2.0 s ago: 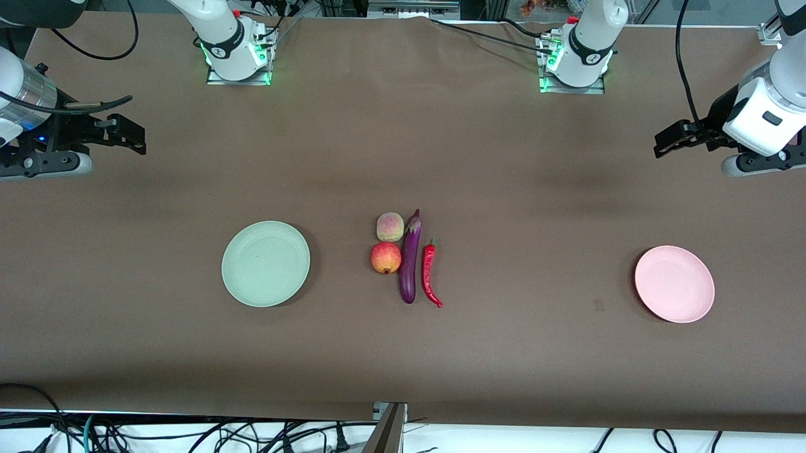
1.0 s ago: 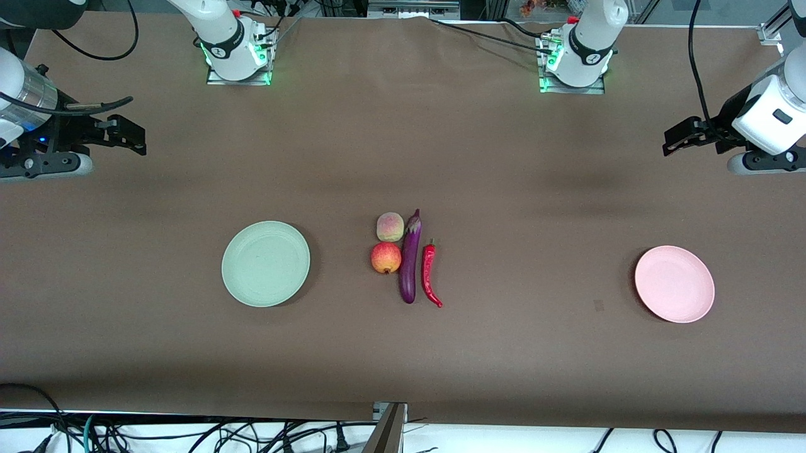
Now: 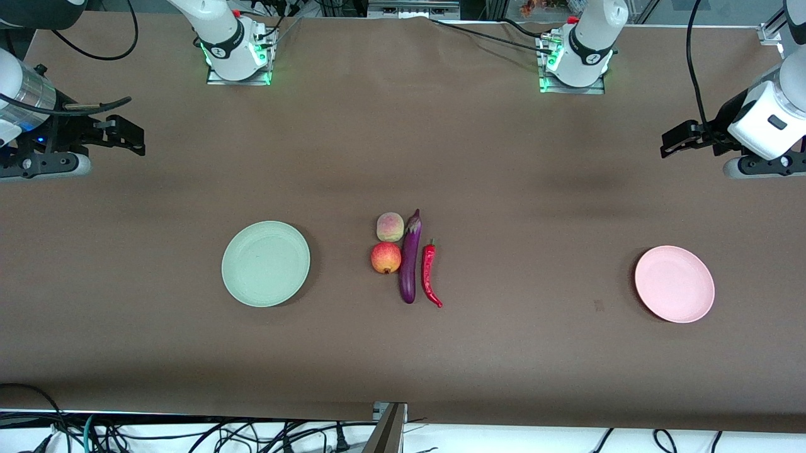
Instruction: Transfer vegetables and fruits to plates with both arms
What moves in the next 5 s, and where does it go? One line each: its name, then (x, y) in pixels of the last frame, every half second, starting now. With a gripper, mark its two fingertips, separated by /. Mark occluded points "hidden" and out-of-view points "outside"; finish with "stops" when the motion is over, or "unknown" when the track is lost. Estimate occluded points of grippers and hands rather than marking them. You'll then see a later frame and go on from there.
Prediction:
red chili pepper: (429, 274) (429, 274) (429, 274) (429, 274) (429, 274) (429, 274) (429, 274) (429, 274) (429, 274) hidden (552, 274)
robot's left gripper: (664, 153)/(712, 150) (660, 154)/(708, 151) (594, 180)/(639, 174) (509, 233)/(547, 221) (440, 266)/(469, 247) (434, 287)/(459, 266) (428, 293)/(452, 273) (419, 285)/(445, 268) (430, 285)/(443, 279) (444, 286)/(450, 284) (529, 288)/(536, 288)
robot's right gripper: (91, 156)/(142, 152) (90, 156)/(142, 152) (90, 157)/(141, 152) (96, 167)/(146, 162) (124, 187)/(170, 181) (180, 209)/(223, 203) (260, 224)/(299, 222) (318, 225)/(354, 226) (334, 226)/(369, 227) (355, 228)/(389, 229) (368, 225)/(401, 227)

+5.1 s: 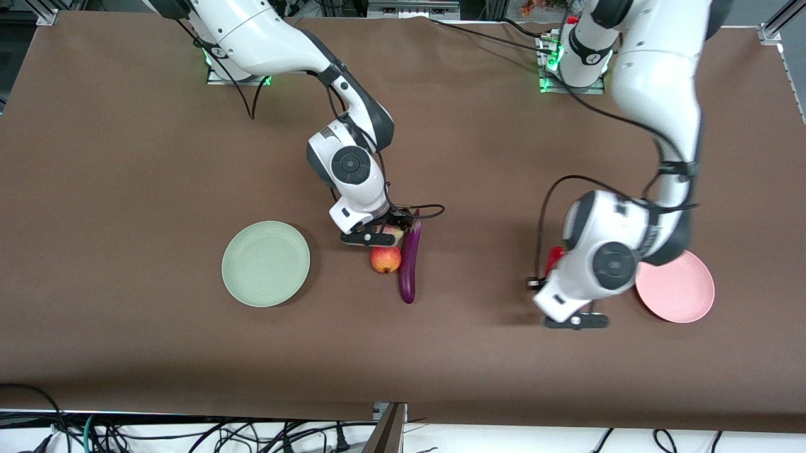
pink-green peach: (390, 230) (391, 231) (392, 232) (363, 240) (308, 254) (253, 268) (248, 269) (250, 267) (249, 266) (249, 266) hidden
red chili pepper: (552, 274) (633, 257) (664, 258) (669, 267) (666, 271) stops
robot's left gripper: (542, 287)/(550, 287) (625, 259)/(632, 261) (662, 253)/(668, 256) (667, 270)/(674, 274) (659, 270)/(668, 275) (654, 266)/(684, 284) (648, 262)/(679, 279) (568, 258)/(599, 269) (455, 252)/(488, 254) (417, 240)/(449, 241) (406, 245)/(438, 246)
robot's right gripper: (368, 225)/(401, 228) (373, 225)/(405, 228) (379, 226)/(405, 228) (380, 225)/(405, 227) (317, 238)/(345, 239) (234, 265)/(261, 264) (238, 262)/(263, 261) (240, 263)/(265, 262) (235, 264)/(267, 264) (231, 273)/(265, 272) (274, 268)/(310, 267)

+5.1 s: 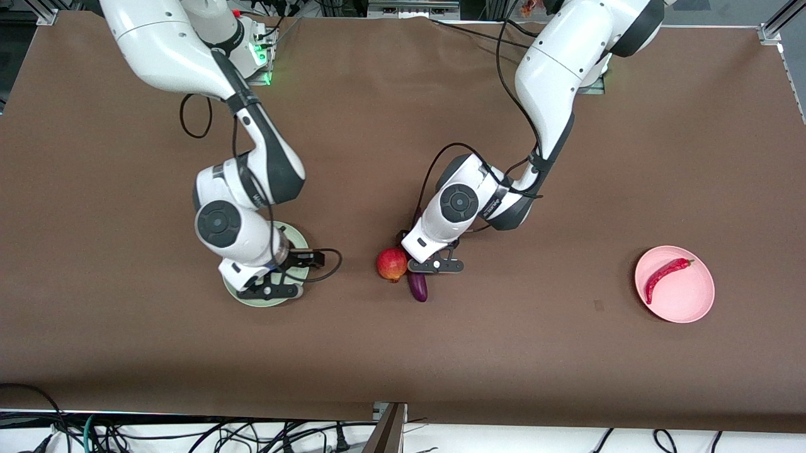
red pomegranate: (392, 264) (392, 264) (392, 265) (392, 267) (393, 268) (393, 268) (389, 268) (367, 267) (301, 251) (286, 247) (278, 247)
purple eggplant: (417, 257) (429, 265) (506, 276) (611, 280) (673, 275) stops
robot's left gripper: (406, 246)/(437, 247) (416, 253)/(430, 254) (487, 273)/(499, 275) (623, 272)/(634, 277) (675, 262)/(685, 269) (680, 269)/(689, 278) (676, 264)/(696, 283) (678, 254)/(705, 279) (711, 217)/(755, 234) (749, 116)/outside (722, 123)/(776, 127)
robot's right gripper: (280, 267)/(316, 266) (322, 266)/(356, 270) (356, 262)/(389, 265) (374, 258)/(407, 259) (376, 265)/(408, 265) (376, 268)/(408, 268) (379, 271)/(406, 271) (355, 268)/(384, 270) (284, 259)/(313, 261) (266, 254)/(295, 256) (263, 258)/(291, 261)

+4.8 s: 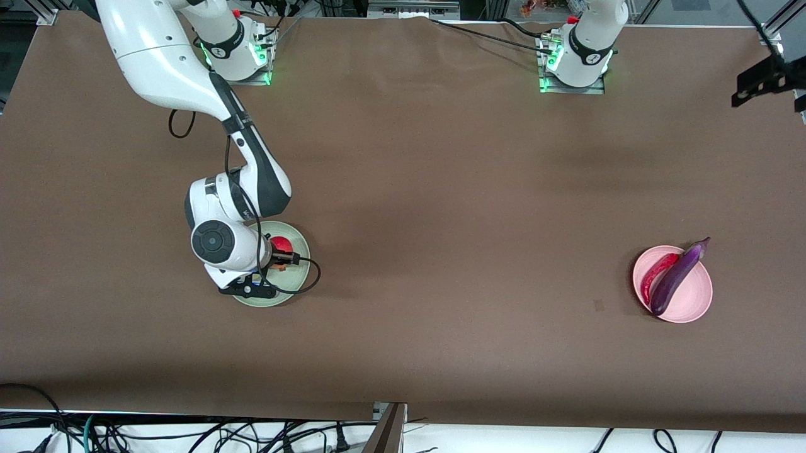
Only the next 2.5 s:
robot's left gripper: (734, 104)/(792, 107) (714, 132)/(765, 136) (708, 133)/(759, 138) (697, 134)/(748, 137) (704, 133)/(756, 137) (712, 134)/(765, 136)
robot's right gripper: (262, 257)/(290, 260) (251, 264)/(285, 266) (184, 241)/(228, 238) (134, 192)/(182, 191) (88, 155)/(139, 155) (98, 153)/(148, 151)

